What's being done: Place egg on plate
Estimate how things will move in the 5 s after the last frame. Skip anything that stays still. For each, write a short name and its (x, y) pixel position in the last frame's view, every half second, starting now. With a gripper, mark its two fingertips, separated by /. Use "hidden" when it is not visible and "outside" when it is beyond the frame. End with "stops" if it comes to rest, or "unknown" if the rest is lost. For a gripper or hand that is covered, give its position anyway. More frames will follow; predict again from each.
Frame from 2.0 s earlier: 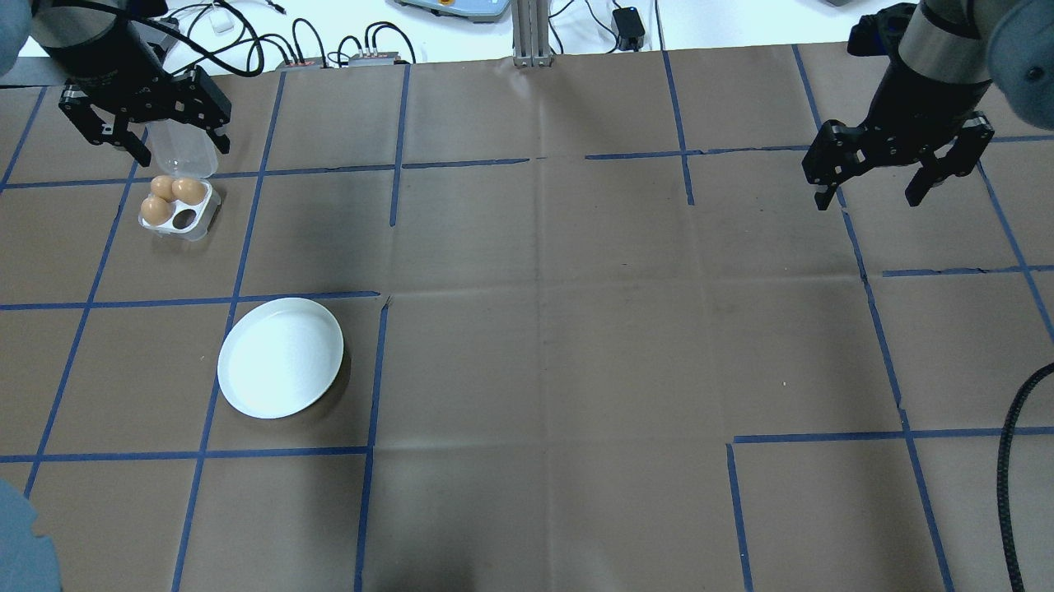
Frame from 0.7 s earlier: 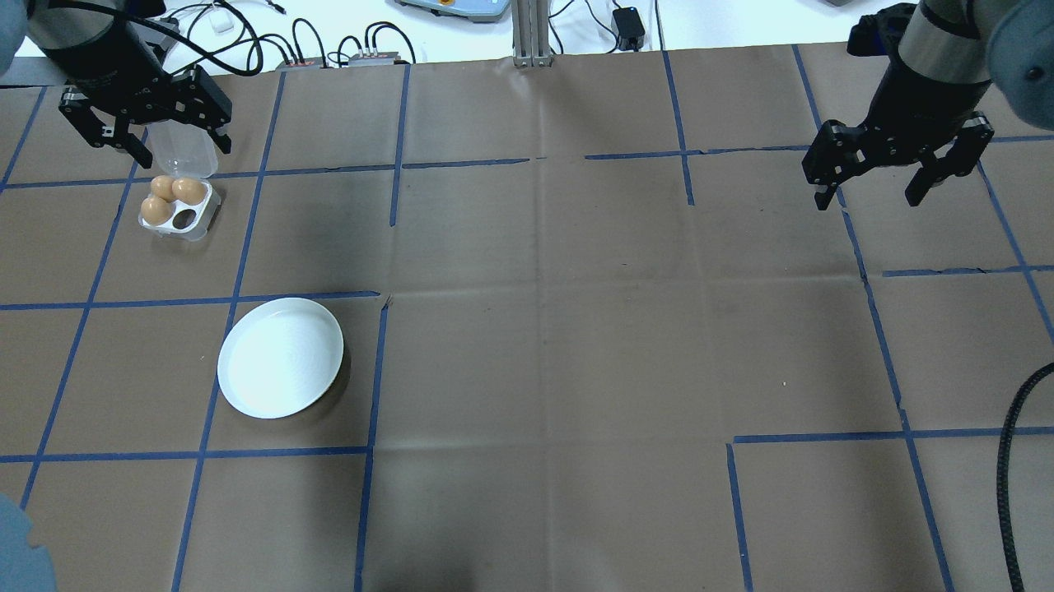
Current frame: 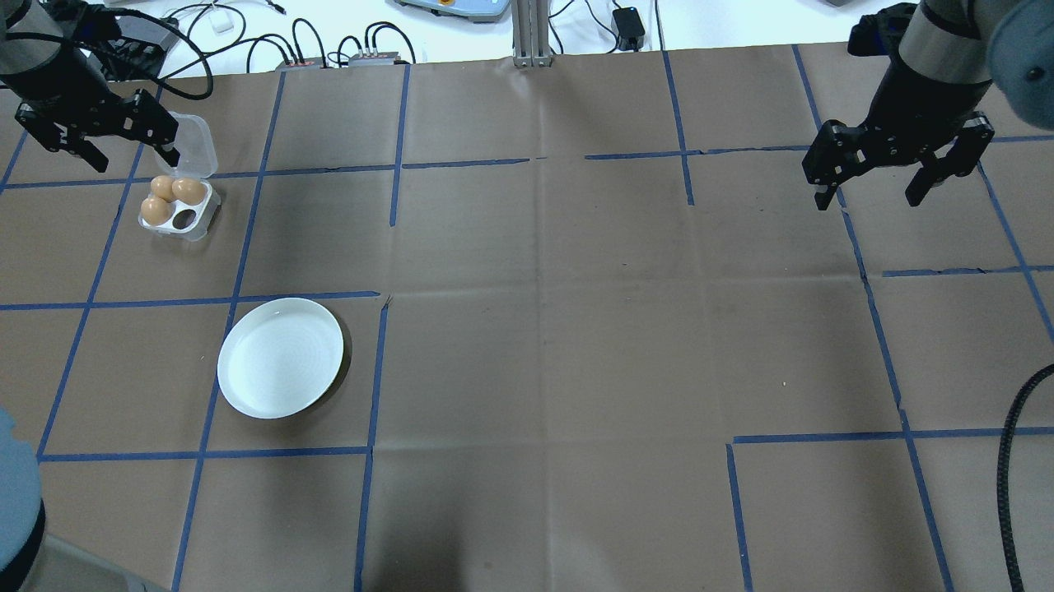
brown egg: (155, 209) (155, 209) (155, 209) (155, 209) (155, 209) (156, 209) (154, 208) (149, 205) (145, 213) (185, 272) (237, 331)
robot's left gripper: (107, 167)/(175, 162) (89, 187)/(146, 189) (116, 204)/(166, 209) (130, 213)/(174, 217) (144, 215)/(173, 218) (145, 213)/(169, 215) (152, 213)/(162, 214) (147, 206)/(151, 206) (144, 210)/(147, 210) (171, 281)/(175, 281) (230, 338)/(254, 334)

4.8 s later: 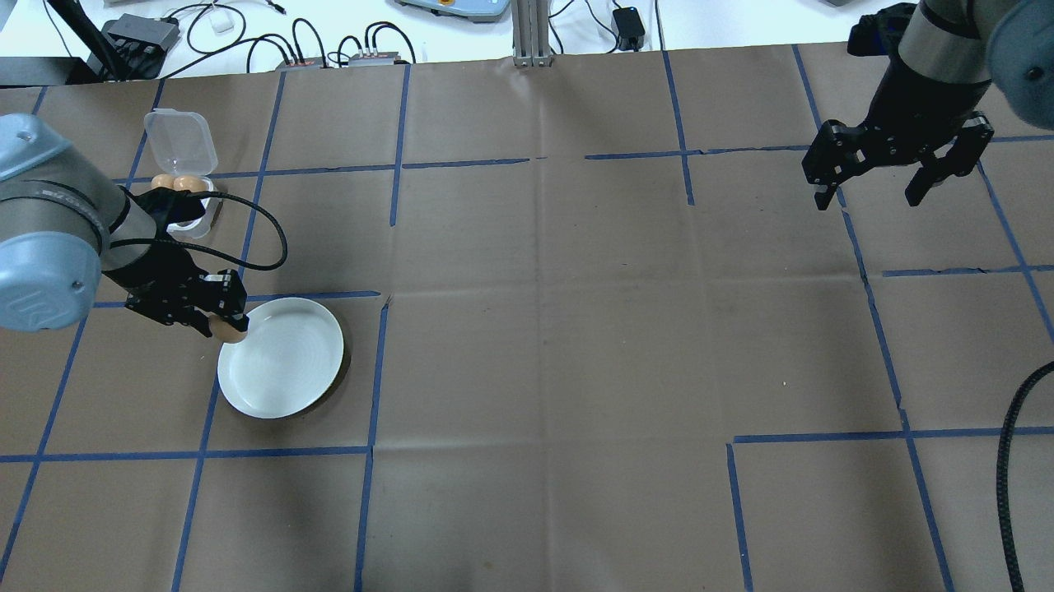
brown egg: (227, 326) (257, 342) (260, 341) (239, 356) stops
robot's left gripper: (223, 329)/(229, 328) (228, 344)/(277, 337) (221, 329)/(272, 322) (186, 253)/(235, 256) (144, 214)/(180, 235) (140, 190)/(158, 221) (154, 175)/(163, 209) (153, 165)/(159, 200) (159, 172)/(165, 203) (163, 170)/(169, 202) (170, 182)/(173, 200)

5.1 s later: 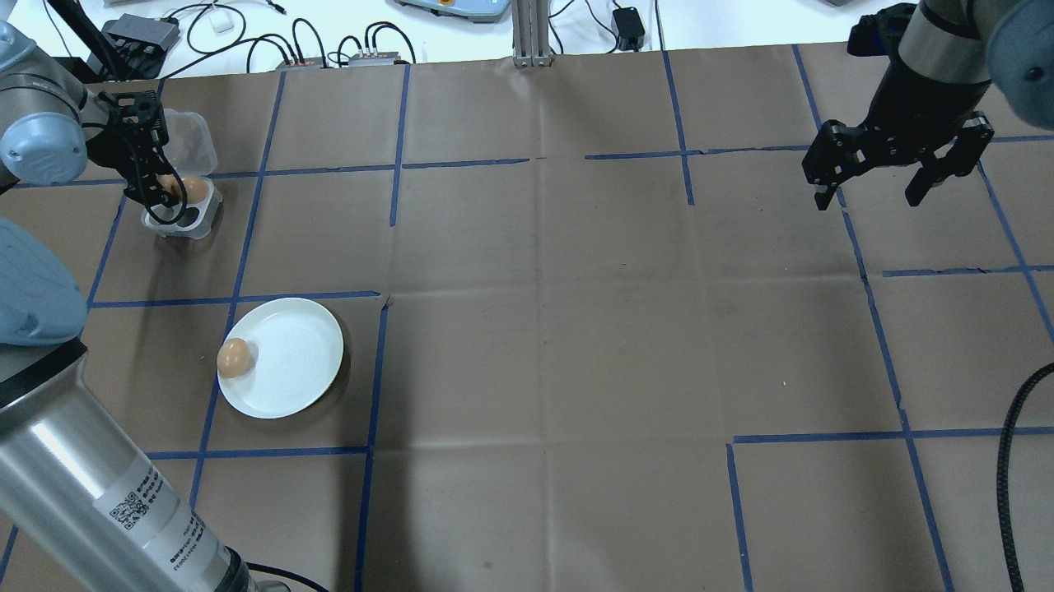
brown egg: (170, 187) (166, 186) (161, 185) (148, 187) (212, 272) (270, 323) (304, 333) (311, 318) stops
robot's left gripper: (171, 185)/(173, 196) (167, 187)/(167, 188) (153, 180)/(153, 180) (152, 198)/(152, 199) (208, 276)/(209, 276) (251, 316)/(290, 335) (247, 316)/(293, 333) (188, 254)/(238, 266) (152, 211)/(204, 211) (158, 198)/(208, 193) (168, 198)/(210, 192)

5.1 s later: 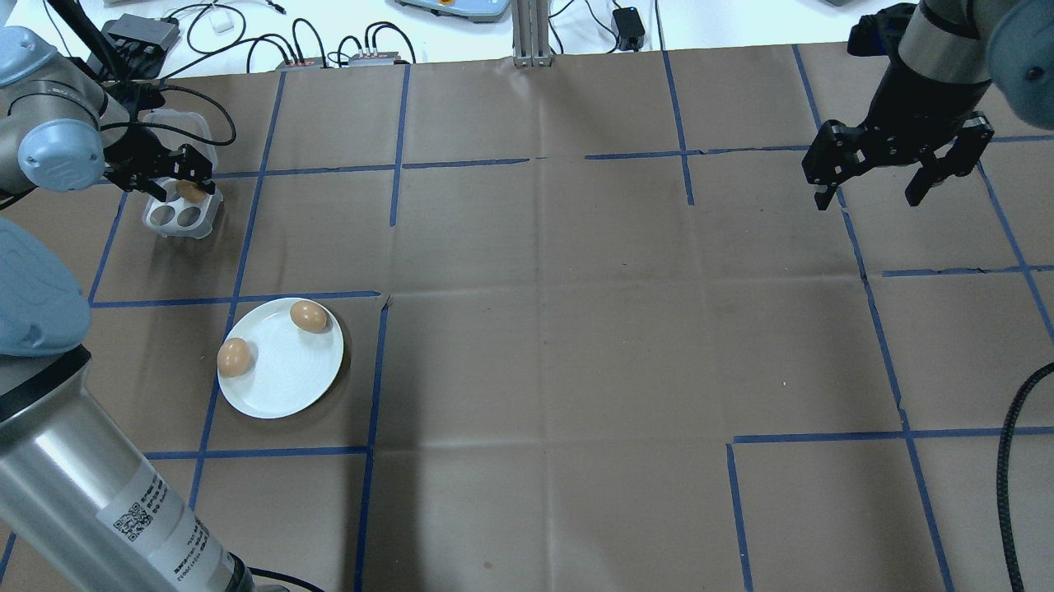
brown egg: (189, 189) (189, 189) (188, 188) (187, 187) (185, 186) (181, 181) (201, 205) (248, 305) (263, 338) stops
robot's left gripper: (170, 198)/(210, 192) (171, 191)/(206, 186) (172, 189)/(206, 185) (185, 189)/(200, 187) (190, 185)/(190, 185) (183, 177)/(183, 177) (216, 216)/(216, 216) (252, 310)/(256, 309) (237, 342)/(287, 328) (225, 335)/(282, 319) (204, 268)/(270, 260)

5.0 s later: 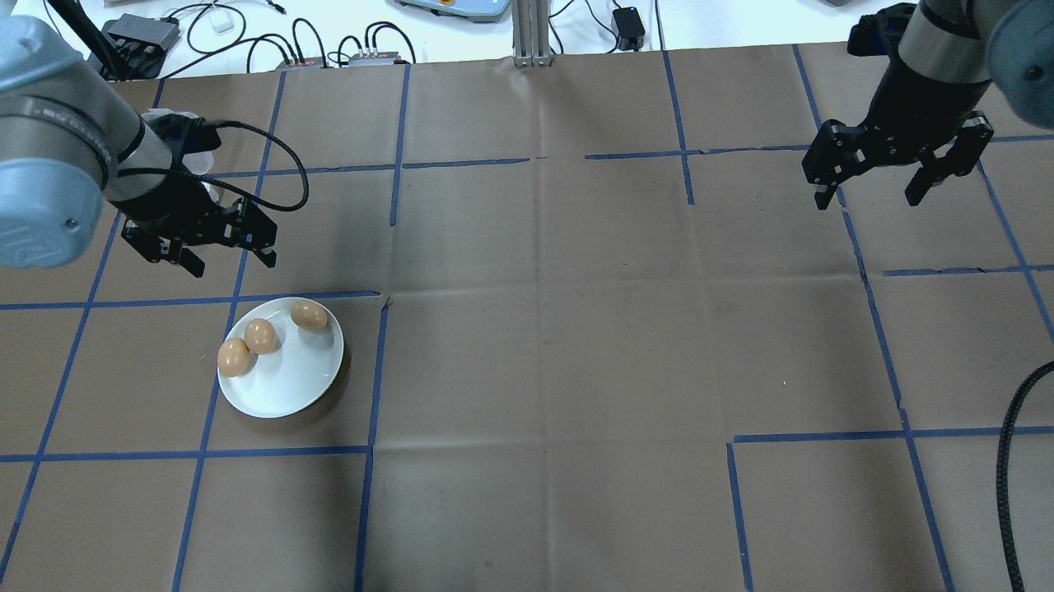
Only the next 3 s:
robot's left gripper: (204, 273)/(270, 264) (207, 176)/(283, 177) (232, 147)/(309, 154) (230, 165)/(311, 166) (218, 190)/(300, 198) stops

